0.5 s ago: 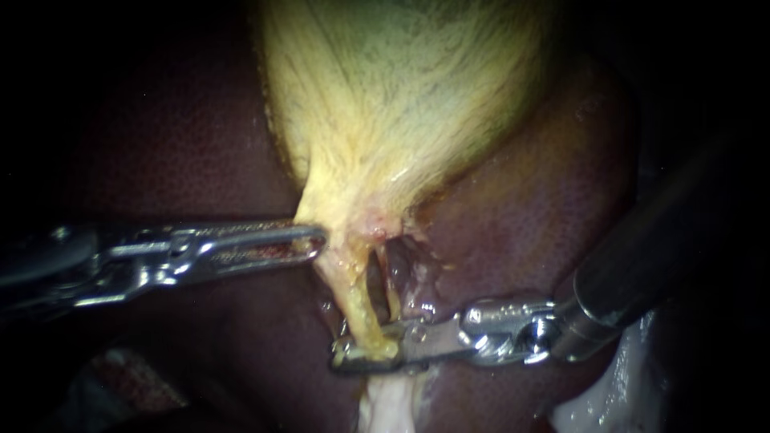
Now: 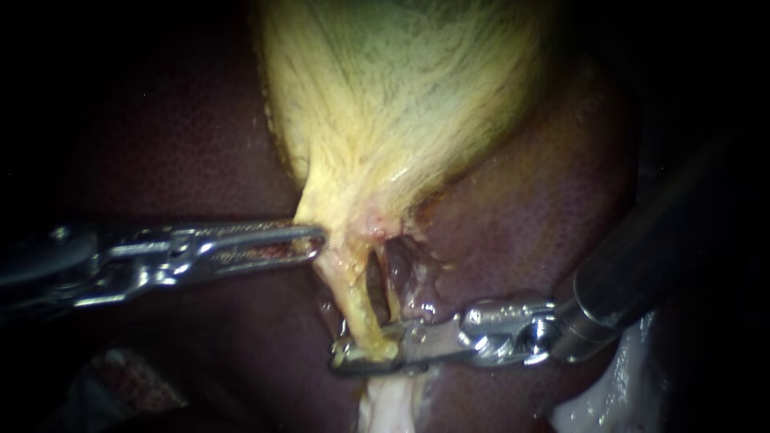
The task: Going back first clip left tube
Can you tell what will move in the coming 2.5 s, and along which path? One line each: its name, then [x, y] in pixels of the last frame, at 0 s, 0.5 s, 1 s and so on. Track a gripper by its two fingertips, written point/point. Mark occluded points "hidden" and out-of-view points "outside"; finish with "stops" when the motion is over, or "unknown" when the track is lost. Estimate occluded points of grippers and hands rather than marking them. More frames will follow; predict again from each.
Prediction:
yellowish cystic duct: [356, 303] [357, 303] [357, 303] [355, 302] [363, 301] [372, 301]
small pale surgical clip: [359, 352] [357, 336] stops
left gripper: [326, 237]/[320, 244] [325, 237]/[319, 244] [324, 236]/[318, 243] [322, 231]/[316, 238] [340, 229]/[334, 235] [357, 226]/[351, 232]
right gripper: [331, 363]/[336, 343] [340, 360]/[354, 290] [365, 350]/[367, 278] [430, 332]/[425, 254] [450, 324]/[446, 244] [470, 315]/[467, 235]

